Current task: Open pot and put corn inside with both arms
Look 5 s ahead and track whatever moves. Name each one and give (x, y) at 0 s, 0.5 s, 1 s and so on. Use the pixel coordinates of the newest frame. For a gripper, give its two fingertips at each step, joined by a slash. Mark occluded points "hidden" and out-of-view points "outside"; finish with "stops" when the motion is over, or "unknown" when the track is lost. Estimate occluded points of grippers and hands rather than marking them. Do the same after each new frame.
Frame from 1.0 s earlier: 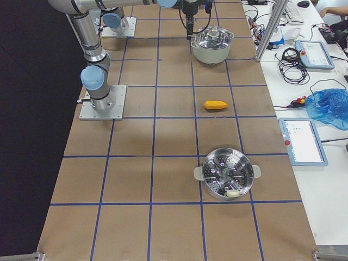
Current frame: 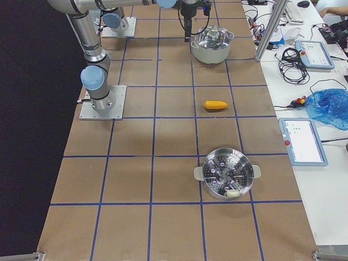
yellow corn cob: (215, 105) (215, 105) (215, 105) (215, 105) (215, 105) (215, 105) (216, 104) (224, 88) (232, 73) (227, 45) (221, 32)
glass pot lid: (214, 36) (214, 36) (214, 36) (214, 36) (214, 36) (214, 36) (213, 35) (210, 23) (207, 10) hidden hidden
right gripper: (186, 42)/(186, 39) (187, 42)/(187, 39) (197, 52)/(197, 48) (208, 62)/(208, 58) (218, 73)/(218, 68) (219, 91)/(219, 85) (217, 109)/(217, 102) (225, 93)/(224, 87) (233, 78)/(232, 72) (227, 50)/(226, 44) (221, 37)/(220, 32)
left gripper: outside outside outside outside outside outside (215, 33)/(215, 28) (211, 19)/(211, 15) (208, 6)/(208, 3) outside outside

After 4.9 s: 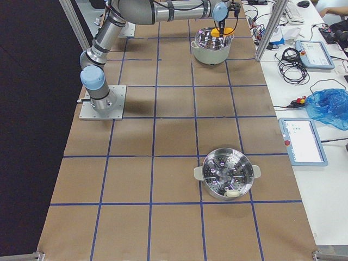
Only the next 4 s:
yellow corn cob: (222, 32) (218, 34) (216, 40) (214, 46) stops
glass pot lid: hidden (207, 5) (207, 16) (207, 26) stops
right gripper: (221, 37)/(221, 32) (217, 38)/(217, 33) (215, 41)/(215, 36) (213, 41)/(212, 36) (207, 31)/(207, 28) (188, 40)/(188, 36) (183, 42)/(183, 39) (186, 41)/(186, 38) (188, 40)/(188, 37)

